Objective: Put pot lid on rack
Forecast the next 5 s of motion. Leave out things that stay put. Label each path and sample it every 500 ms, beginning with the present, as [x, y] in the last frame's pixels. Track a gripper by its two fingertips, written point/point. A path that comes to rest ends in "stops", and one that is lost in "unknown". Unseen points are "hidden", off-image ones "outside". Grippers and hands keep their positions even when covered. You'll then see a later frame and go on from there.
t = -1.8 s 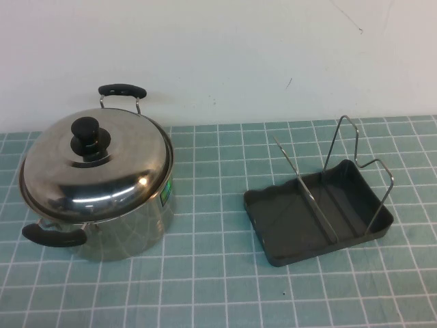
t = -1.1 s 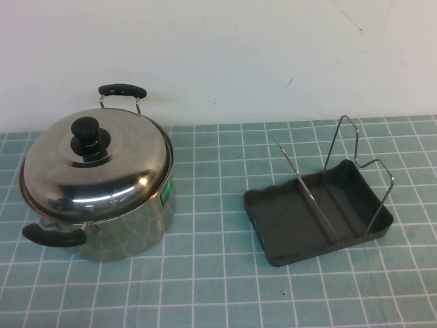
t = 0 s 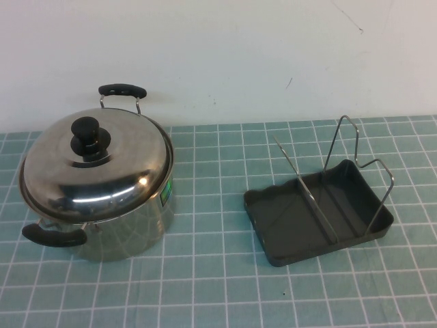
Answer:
steel pot lid with black knob: [96, 163] [96, 163] [96, 163] [96, 163] [96, 163] [96, 163] [96, 162] [80, 69] [165, 38] [311, 77] [315, 82]
robot's left gripper: outside outside outside outside [39, 107]/[84, 114] [71, 110]/[113, 121] [92, 123]/[113, 130] [53, 24]/[80, 33] outside outside outside/[283, 5]

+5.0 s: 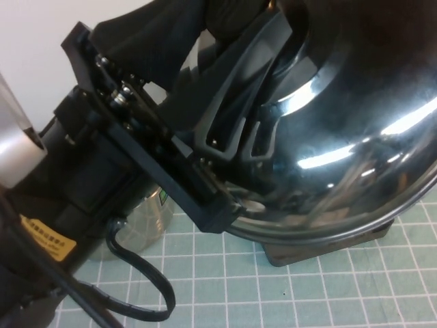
steel pot lid with black knob: [315, 82] [342, 68] [370, 54] [335, 90] [324, 133] [328, 142] stops
black lid rack with wire supports: [320, 205] [320, 205] [320, 205] [320, 205] [320, 200] [316, 190] stops
robot's left gripper: outside/[283, 5] [274, 11]/[311, 40] [245, 23]/[318, 73] [163, 113]/[171, 118] [172, 185]/[172, 185] [172, 200]/[172, 200] [163, 200]/[163, 200] outside outside [48, 286]/[48, 286] [49, 285]/[49, 285]
robot's right gripper: outside [414, 54]/[410, 53] [413, 28]/[415, 27] [344, 128]/[348, 122] [331, 185]/[333, 179] [330, 181]/[345, 163] [377, 80]/[412, 45] outside outside outside outside

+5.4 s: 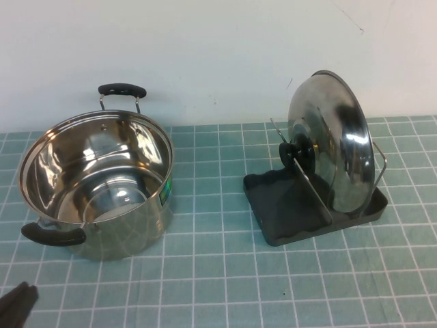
robot's left gripper: [37, 293]/[37, 293] outside outside outside stops

